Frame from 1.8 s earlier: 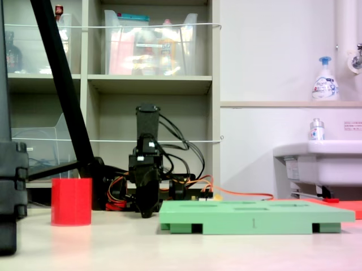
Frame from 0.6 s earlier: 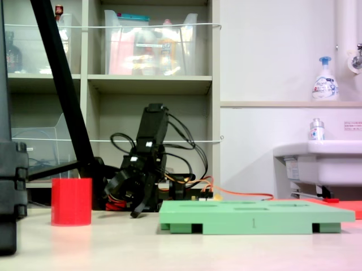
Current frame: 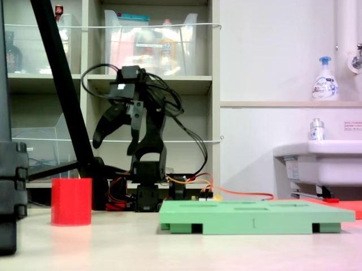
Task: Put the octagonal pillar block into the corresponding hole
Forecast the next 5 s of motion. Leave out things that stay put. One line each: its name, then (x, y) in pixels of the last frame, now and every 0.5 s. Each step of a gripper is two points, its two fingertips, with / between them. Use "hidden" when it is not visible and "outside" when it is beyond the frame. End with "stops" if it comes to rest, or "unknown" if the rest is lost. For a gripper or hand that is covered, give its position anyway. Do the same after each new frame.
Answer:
red octagonal block: (71, 202) (71, 202) (71, 202) (72, 201) (73, 200) (90, 190) (155, 169) (232, 162) (248, 174) (243, 178) (241, 181)
black robot gripper: (96, 147)/(130, 155) (57, 148)/(110, 172) (38, 166)/(101, 191) (31, 185)/(95, 206) (44, 192)/(95, 201) (67, 179)/(114, 190) (136, 157)/(179, 165) (213, 155)/(256, 154) (229, 166)/(271, 167) (224, 170)/(266, 173) (222, 172)/(264, 176)

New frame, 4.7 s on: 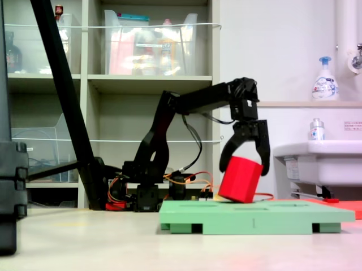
red octagonal block: (240, 180) (241, 181) (242, 182) (243, 184) (242, 187) (242, 187) (243, 187) (243, 187) (242, 187) (245, 181) (245, 181)
black robot gripper: (222, 171)/(264, 175) (223, 172)/(264, 176) (224, 173)/(265, 178) (225, 175)/(266, 180) (225, 178)/(266, 184) (225, 179)/(266, 185) (225, 179)/(266, 184) (225, 178)/(265, 184) (223, 178)/(265, 185) (227, 172)/(268, 177) (227, 172)/(268, 177)

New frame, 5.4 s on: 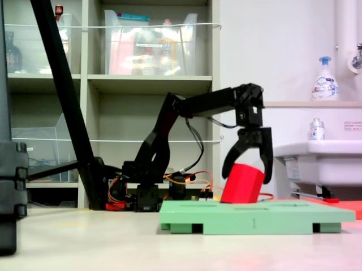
red octagonal block: (242, 186) (239, 183) (233, 182) (235, 180) (235, 180) (234, 179) (235, 184) (236, 191) (237, 197) stops
black robot gripper: (225, 178)/(266, 183) (218, 178)/(259, 182) (208, 173)/(249, 177) (210, 167)/(252, 171) (213, 165)/(253, 166) (212, 163)/(252, 165) (210, 162)/(254, 169) (207, 161)/(257, 175) (205, 159)/(260, 181) (193, 103)/(219, 113) (169, 102)/(173, 104)

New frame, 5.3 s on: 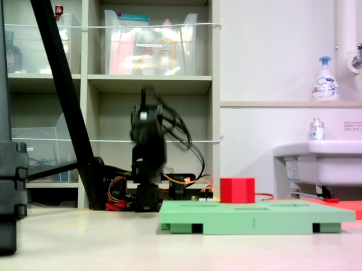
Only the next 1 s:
black robot gripper: (147, 164)/(149, 168) (151, 216)/(153, 217) (151, 216)/(153, 217)

